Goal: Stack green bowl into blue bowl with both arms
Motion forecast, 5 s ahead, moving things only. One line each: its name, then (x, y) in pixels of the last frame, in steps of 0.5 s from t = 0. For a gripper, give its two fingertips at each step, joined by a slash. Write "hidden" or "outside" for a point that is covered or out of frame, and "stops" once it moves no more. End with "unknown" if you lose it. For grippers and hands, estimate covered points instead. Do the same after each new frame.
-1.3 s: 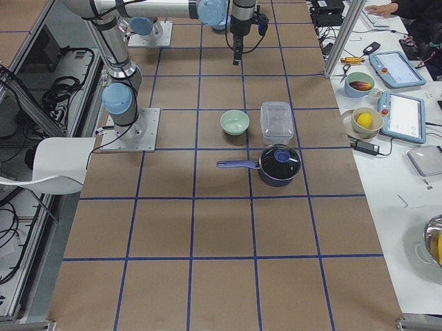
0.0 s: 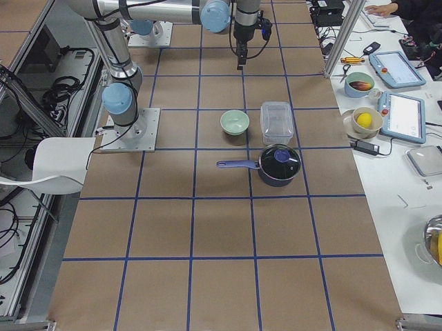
green bowl: (235, 122) (235, 122) (235, 122) (235, 122) (234, 121) (235, 117) (238, 108) (241, 99) (242, 93) (243, 87) (244, 80)
blue bowl: (220, 21) (220, 21) (220, 21) (220, 21) (220, 21) (222, 24) (228, 33) (234, 42) hidden hidden hidden
right gripper: (240, 70)/(241, 67) (249, 106)/(251, 103) (244, 126)/(246, 122) (239, 136)/(240, 130) (237, 135)/(238, 130) (238, 131)/(238, 127) (241, 122)/(242, 118) (245, 113)/(245, 110) (246, 108)/(247, 105) (247, 101)/(248, 98) (248, 93)/(249, 90)
left gripper: outside outside outside (223, 18)/(223, 15) (220, 24)/(221, 21) (222, 30)/(223, 28) (229, 37)/(229, 34) (235, 44)/(236, 41) (240, 54)/(241, 51) (244, 55)/(244, 52) (246, 53)/(247, 50)

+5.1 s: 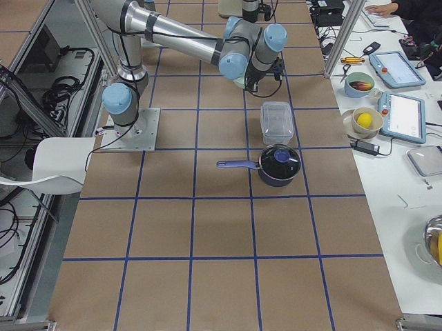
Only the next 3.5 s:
green bowl: (244, 78) (248, 66) (252, 53) (250, 57) (247, 61) (245, 64) stops
right gripper: (249, 90)/(249, 88) (251, 77)/(252, 74) (254, 63)/(255, 61) (252, 66)/(253, 63) (251, 69)/(251, 66) (249, 72)/(250, 69) (249, 74)/(251, 71) (249, 76)/(251, 72)

